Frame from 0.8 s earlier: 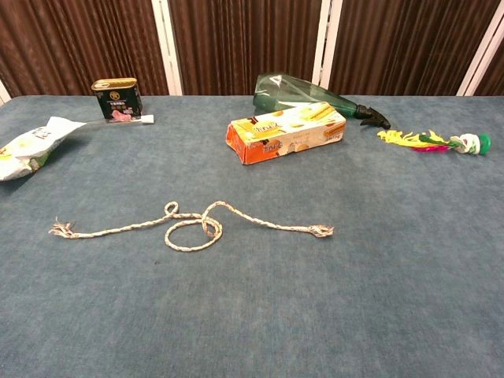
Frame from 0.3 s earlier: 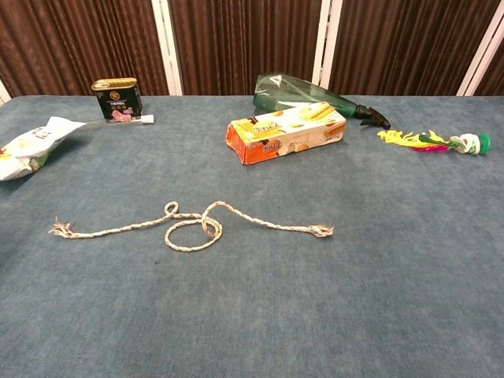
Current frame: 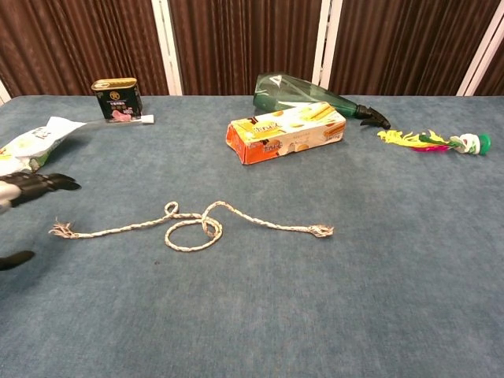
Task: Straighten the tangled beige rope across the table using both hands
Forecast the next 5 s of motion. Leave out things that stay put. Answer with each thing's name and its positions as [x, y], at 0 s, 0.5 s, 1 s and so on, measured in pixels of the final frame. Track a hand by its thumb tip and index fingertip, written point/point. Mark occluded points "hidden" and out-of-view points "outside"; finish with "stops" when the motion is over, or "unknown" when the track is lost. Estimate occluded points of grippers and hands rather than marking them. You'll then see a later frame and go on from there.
beige rope: [191, 226] [191, 226] [191, 226] [191, 226] [188, 225] [182, 224] [178, 224] stops
left robot hand: [33, 254]/[80, 187] [58, 246]/[85, 217] [63, 242]/[76, 226] [64, 236]/[69, 229] [54, 227]/[58, 221] [38, 217]/[42, 211] [32, 210]/[36, 204] [31, 208]/[35, 202] stops
right robot hand: outside outside outside outside outside [434, 172]/[428, 131] [353, 222]/[336, 197] [318, 232]/[309, 217] [309, 235]/[304, 224] [307, 234]/[303, 228] [324, 217]/[321, 211]

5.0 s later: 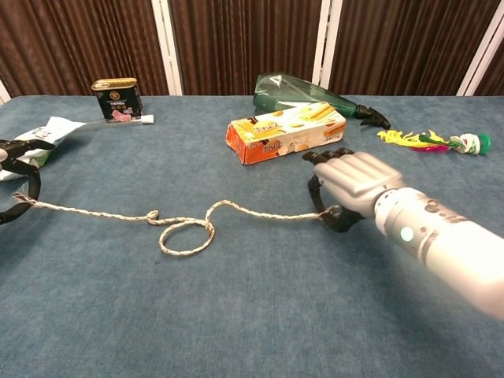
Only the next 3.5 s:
beige rope: [180, 220] [220, 220] [246, 212] [255, 209] [256, 215] [257, 220] stops
left robot hand: [29, 205]/[33, 199] [5, 196]/[7, 190] [0, 206]/[0, 200] [0, 215]/[0, 208] [0, 219]/[2, 213] [0, 228]/[9, 211] [0, 232]/[0, 199] outside
right robot hand: [324, 217]/[321, 211] [422, 173]/[419, 167] [492, 177]/[488, 170] [502, 190]/[502, 183] [502, 202]/[502, 194] [502, 217]/[502, 202] outside outside

